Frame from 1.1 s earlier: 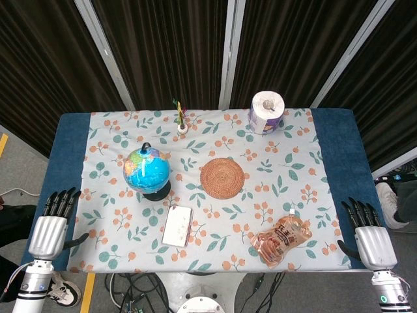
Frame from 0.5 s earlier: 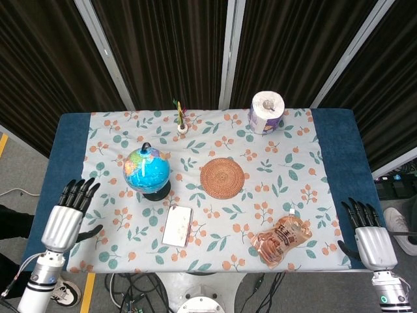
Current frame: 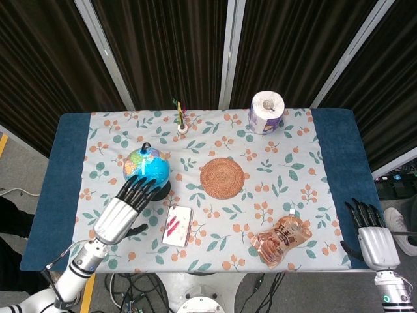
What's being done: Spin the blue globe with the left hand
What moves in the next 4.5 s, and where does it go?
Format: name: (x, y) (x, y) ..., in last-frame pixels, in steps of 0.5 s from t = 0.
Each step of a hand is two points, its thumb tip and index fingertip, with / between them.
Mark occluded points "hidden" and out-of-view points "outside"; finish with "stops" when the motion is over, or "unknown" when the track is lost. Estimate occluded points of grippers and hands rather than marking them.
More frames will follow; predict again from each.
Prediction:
left hand: (147, 226)/(160, 188) (142, 224)/(153, 185) (113, 224)/(113, 181) (119, 219)/(120, 178) (143, 220)/(152, 181) (122, 222)/(124, 180) (115, 222)/(116, 180) (134, 220)/(142, 180) (134, 221)/(141, 180) (108, 222)/(105, 179)

